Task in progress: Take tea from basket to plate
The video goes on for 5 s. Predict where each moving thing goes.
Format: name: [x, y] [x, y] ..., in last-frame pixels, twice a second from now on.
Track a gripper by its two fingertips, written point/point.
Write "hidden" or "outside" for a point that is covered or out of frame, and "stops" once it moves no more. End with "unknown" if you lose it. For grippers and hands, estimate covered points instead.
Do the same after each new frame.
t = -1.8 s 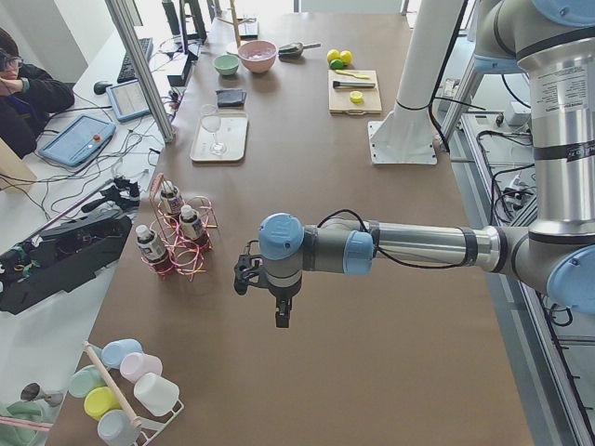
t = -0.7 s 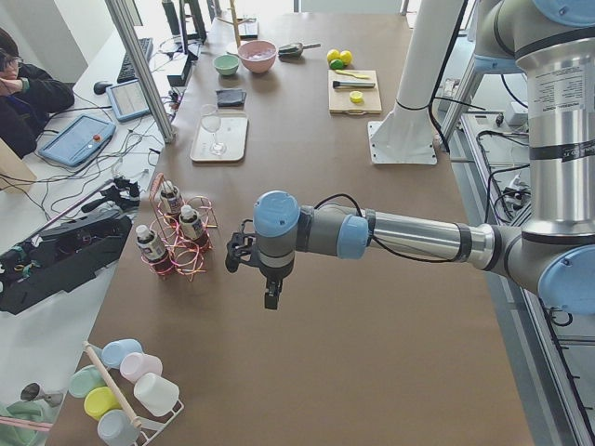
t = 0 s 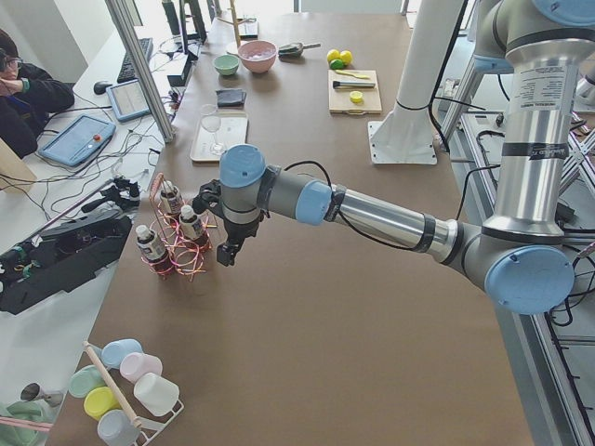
copper wire basket: [180, 232] [180, 232] [180, 232] [180, 232] [180, 232] [180, 232] [180, 232] [180, 232] [181, 229] [181, 224] [195, 214]
tea bottle with white cap: [173, 203] [173, 203] [173, 203] [173, 203] [173, 203] [173, 203] [173, 203] [173, 203] [173, 198] [172, 192] [183, 184]
tea bottle with white cap: [154, 250] [154, 250] [154, 250] [154, 250] [154, 250] [154, 250] [154, 250] [154, 250] [155, 246] [155, 240] [171, 230]
tea bottle with white cap: [194, 229] [194, 229] [194, 229] [194, 229] [194, 229] [194, 229] [194, 229] [194, 229] [196, 224] [198, 218] [210, 208]
robot's left gripper: [231, 263]/[251, 238] [200, 244]/[231, 228] [172, 193]/[208, 193] [161, 180]/[194, 184] [144, 179]/[178, 184] [134, 183]/[168, 187] [136, 183]/[169, 187] [141, 185]/[172, 189] [149, 191]/[166, 194] [147, 180]/[155, 182] [165, 162]/[173, 164]

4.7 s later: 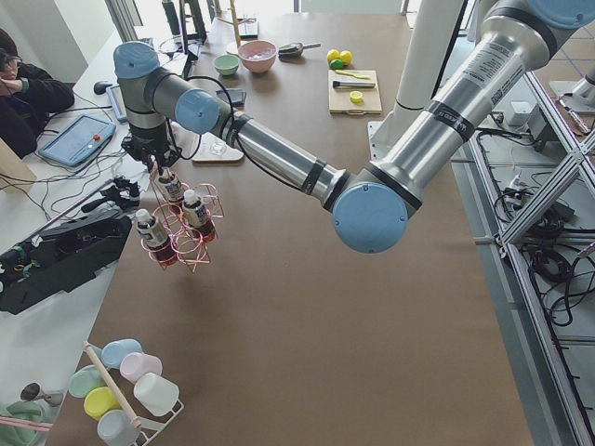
copper wire basket: [181, 221] [208, 207] [234, 193] [255, 179] [270, 164] [281, 150] [293, 138] [304, 126] [311, 120] stops
tea bottle with white cap: [172, 190] [193, 179] [215, 168] [235, 156] [254, 140] [268, 125] [278, 115] [289, 105] [294, 100] stops
tea bottle with white cap: [155, 237] [185, 224] [215, 212] [239, 197] [255, 179] [266, 163] [279, 151] [292, 139] [299, 133] stops
tea bottle with white cap: [199, 216] [221, 201] [243, 187] [263, 173] [279, 158] [291, 144] [302, 133] [313, 122] [318, 116] stops
robot's left gripper: [153, 172]/[161, 174] [178, 155]/[186, 156] [211, 144]/[219, 144] [235, 135]/[243, 134] [257, 116]/[263, 117] [269, 100]/[276, 100] [281, 93]/[287, 93] [296, 84]/[302, 84] [304, 76]/[310, 76] stops

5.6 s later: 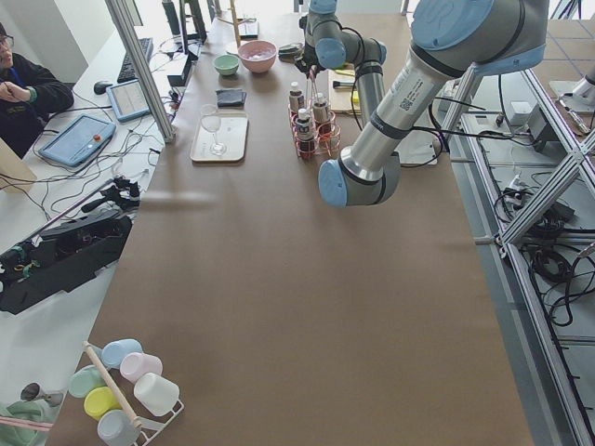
tea bottle with white cap: [297, 102] [297, 102] [297, 102] [297, 102] [297, 102] [297, 103] [298, 103] [299, 102] [301, 100] [303, 97] [298, 90]
robot's right gripper: [300, 6]/[303, 1] [287, 22]/[294, 17] [281, 49]/[292, 42] [285, 74]/[296, 65] [290, 82]/[300, 74] [290, 89]/[300, 80] [292, 92]/[300, 84] [293, 93]/[300, 85] [296, 92]/[300, 88] [299, 88]/[303, 84] [305, 71]/[309, 67]

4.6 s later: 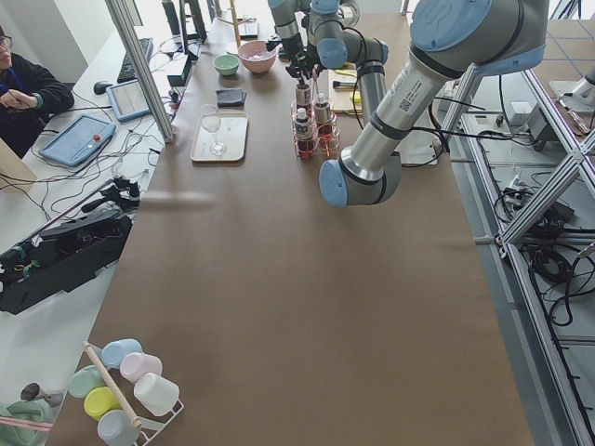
copper wire basket: [314, 123] [314, 122] [313, 122] [311, 121] [306, 116] [302, 112] [284, 123] [264, 137] [242, 155] [219, 173] [196, 198]
tea bottle with white cap: [303, 97] [297, 88] [291, 79] [279, 77] [255, 88] [230, 100] [226, 103] [224, 105] [221, 105] stops
tea bottle with white cap: [304, 134] [304, 134] [304, 134] [303, 133] [298, 130] [294, 127] [275, 138] [255, 153] [227, 172] [199, 191] [173, 214]
tea bottle with white cap: [323, 117] [322, 117] [321, 116] [319, 115] [315, 111] [310, 107] [292, 117] [272, 129] [250, 148] [227, 169] [206, 192]
robot's left gripper: [310, 78]/[316, 78] [310, 79]/[316, 78] [310, 78]/[315, 78] [310, 78]/[316, 77] [308, 74]/[314, 74] [300, 68]/[306, 68] [282, 71]/[288, 70] [254, 87]/[261, 86] [224, 107]/[231, 107] [196, 122]/[204, 123] [170, 145]/[178, 147]
robot's right gripper: [302, 86]/[306, 81] [304, 68]/[309, 64] [300, 59]/[305, 55] [273, 55]/[278, 51] [238, 74]/[243, 70] [227, 84]/[231, 81] [223, 88]/[227, 84] [224, 91]/[228, 87] [219, 90]/[231, 81] [232, 88]/[243, 78] [255, 76]/[262, 67]

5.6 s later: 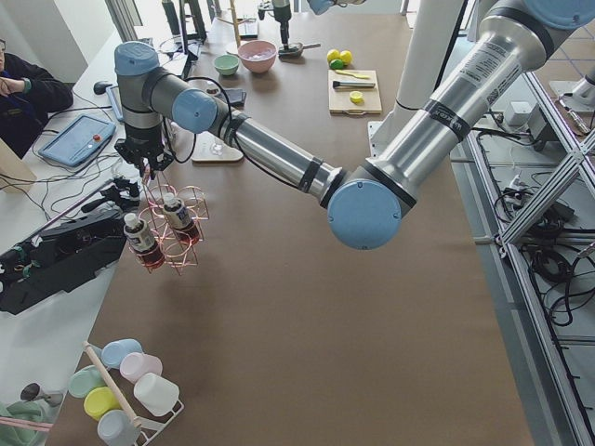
copper wire basket: [171, 226] [173, 228] [176, 231] [179, 233] [183, 233] stops
tea bottle with white cap: [144, 241] [148, 245] [151, 250] [155, 252] [160, 252] stops
tea bottle with white cap: [181, 218] [184, 222] [187, 226] [190, 228] [194, 228] stops
robot's left gripper: [144, 177]/[153, 179] [143, 190]/[151, 191] [145, 192]/[154, 194] [145, 198]/[153, 200] [139, 196]/[160, 201] [132, 194]/[165, 201] [147, 199]/[180, 205] [158, 204]/[192, 209] [147, 222]/[186, 225] [169, 241]/[204, 227] [197, 263]/[217, 233]
robot's right gripper: [286, 51]/[286, 40] [301, 21]/[299, 10] [314, 4]/outside outside [317, 1]/outside [319, 5]/outside [320, 5]/outside [321, 3]/outside [317, 4]/outside stops

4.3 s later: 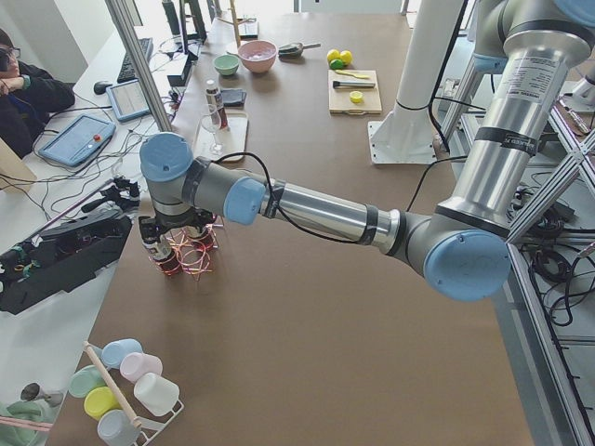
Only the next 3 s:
robot's left gripper: [160, 239]/[198, 231] [186, 252]/[213, 227] [222, 285]/[231, 251] [243, 321]/[245, 286] [255, 334]/[254, 299] [257, 328]/[256, 293] [257, 325]/[257, 291]

